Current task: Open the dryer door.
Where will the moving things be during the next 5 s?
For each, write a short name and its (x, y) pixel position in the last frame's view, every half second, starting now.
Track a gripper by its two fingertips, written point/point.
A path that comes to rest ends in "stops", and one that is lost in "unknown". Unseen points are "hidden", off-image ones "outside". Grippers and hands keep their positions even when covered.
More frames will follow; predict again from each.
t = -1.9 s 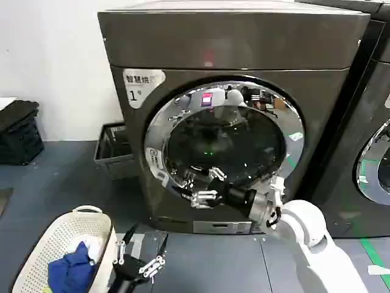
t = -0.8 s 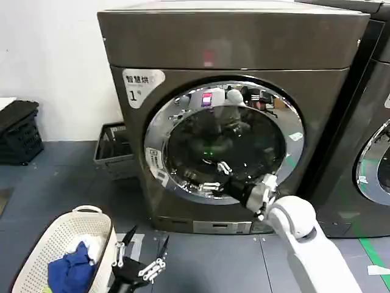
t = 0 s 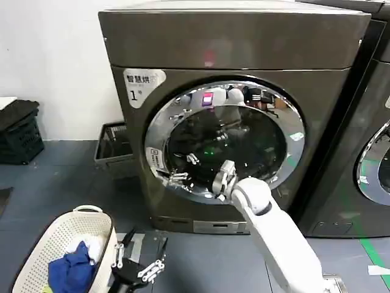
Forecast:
round glass dryer door with chrome rim: (224, 143) (224, 143) (224, 145) (223, 147) (222, 150) (223, 158) (222, 164) (222, 167) (222, 168) stops
left gripper: (136, 226)/(168, 237) (137, 227)/(169, 238) (132, 228)/(166, 236) (118, 221)/(155, 228) (92, 200)/(125, 209) (68, 181)/(99, 189) (73, 168)/(99, 175) (94, 161)/(116, 167) (127, 158)/(142, 170) (153, 159)/(163, 174) (174, 164)/(180, 182)
right gripper: (156, 170)/(173, 154) (151, 173)/(166, 156) (148, 179)/(163, 159) (147, 187)/(163, 166) (152, 201)/(164, 178) (163, 224)/(168, 195) (178, 242)/(177, 210) (195, 251)/(189, 218) (213, 251)/(212, 218) (242, 240)/(245, 211) (287, 218)/(299, 199)

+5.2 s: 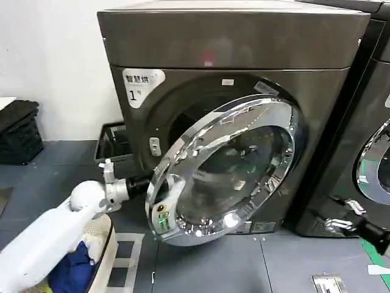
round glass dryer door with chrome rim: (224, 170) (254, 187) (284, 204) (320, 208) (353, 202) (353, 192) (353, 181) stops
left gripper: (181, 166)/(186, 186) (217, 176)/(224, 198) (254, 186)/(261, 211) (288, 192)/(297, 219) (314, 193)/(326, 222) (308, 182)/(323, 210) (303, 170)/(321, 199) (268, 167)/(283, 195) (218, 172)/(227, 201) (178, 191)/(180, 221) (149, 194)/(143, 223)

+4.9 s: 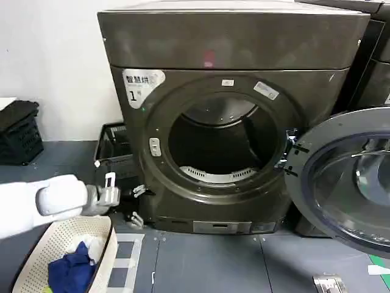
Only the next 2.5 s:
left gripper: (155, 194)/(150, 224) (122, 193)/(114, 221) (91, 192)/(77, 218) (73, 191)/(55, 215) (75, 189)/(56, 212) (77, 190)/(57, 212)

